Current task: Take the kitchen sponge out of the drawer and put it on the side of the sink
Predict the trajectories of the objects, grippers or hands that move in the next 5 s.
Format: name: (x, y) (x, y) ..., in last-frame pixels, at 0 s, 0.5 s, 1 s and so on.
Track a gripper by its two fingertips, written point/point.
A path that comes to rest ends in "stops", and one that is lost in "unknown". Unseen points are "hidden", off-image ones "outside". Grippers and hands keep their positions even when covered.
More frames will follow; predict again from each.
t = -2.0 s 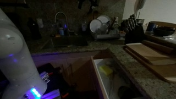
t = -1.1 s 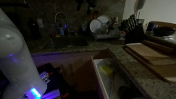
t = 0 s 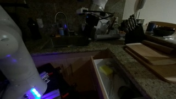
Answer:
gripper: (88, 43)/(85, 39) (99, 66)/(98, 59) (100, 68)/(103, 62) (106, 66)/(112, 61) (105, 67)/(112, 62) (105, 66)/(111, 63) (105, 67)/(110, 63) (101, 69)/(107, 66) (101, 71)/(107, 68) (101, 72)/(107, 69) (102, 69)/(108, 66)

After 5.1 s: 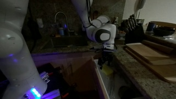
yellow kitchen sponge: (107, 70) (107, 70) (107, 70) (107, 70) (108, 69) (109, 69) (109, 69) (110, 68) (116, 57) (120, 39) (116, 32)
thin whitish plastic sheet: (105, 69) (105, 69) (105, 69) (105, 69) (105, 69) (105, 69) (106, 69) (106, 67) (111, 56) (114, 40) (110, 34)
gripper: (101, 69)/(108, 66) (102, 70)/(109, 67) (103, 70)/(110, 67) (103, 70)/(110, 67) (104, 73)/(111, 70) (105, 73)/(111, 71) (107, 73)/(110, 72) (109, 72)/(110, 72) (115, 60)/(116, 60) (121, 40)/(122, 39) (110, 33)/(111, 32)

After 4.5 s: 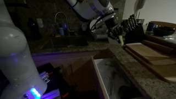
yellow kitchen sponge: (121, 40) (116, 32) (111, 24) (103, 18) (97, 26) (94, 29) (86, 38) (84, 43) (84, 42) (80, 43) (77, 44)
thin whitish plastic sheet: (114, 40) (110, 34) (105, 28) (98, 23) (94, 29) (90, 30) (82, 39) (80, 44) (80, 42) (76, 43) (72, 44)
gripper: (120, 42)/(121, 41) (110, 33)/(111, 32) (112, 26)/(112, 25) (102, 20)/(102, 19) (98, 29)/(98, 28) (93, 30)/(93, 29) (85, 41)/(85, 41) (84, 45)/(84, 44) (83, 43)/(83, 43) (81, 46)/(81, 45) (78, 46)/(78, 45)

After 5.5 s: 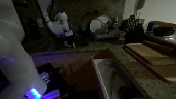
yellow kitchen sponge: (73, 44) (72, 44) (75, 40) (75, 44) (74, 44) (70, 44) (71, 41) (71, 40) (78, 39) (85, 37) (89, 28)
thin whitish plastic sheet: (69, 44) (67, 44) (70, 40) (71, 44) (70, 44) (65, 43) (65, 40) (65, 39) (74, 40) (81, 39) (85, 29)
gripper: (73, 46)/(73, 45) (70, 46)/(71, 45) (75, 41)/(75, 40) (75, 46)/(75, 45) (74, 46)/(74, 45) (70, 45)/(70, 44) (68, 42)/(69, 41) (71, 42)/(71, 42) (78, 44)/(79, 43) (85, 39)/(86, 38) (88, 27)/(89, 26)

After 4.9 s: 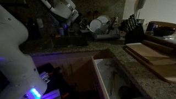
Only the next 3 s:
yellow kitchen sponge: (89, 28) (87, 27) (86, 36) (85, 45) (85, 45) hidden hidden
thin whitish plastic sheet: (85, 30) (84, 28) (82, 37) (80, 45) (81, 45) hidden hidden
gripper: (88, 29)/(89, 28) (87, 28)/(87, 27) (86, 37)/(87, 36) (85, 45)/(86, 45) (86, 46)/(86, 45) (83, 45)/(86, 42) (78, 41)/(83, 36)

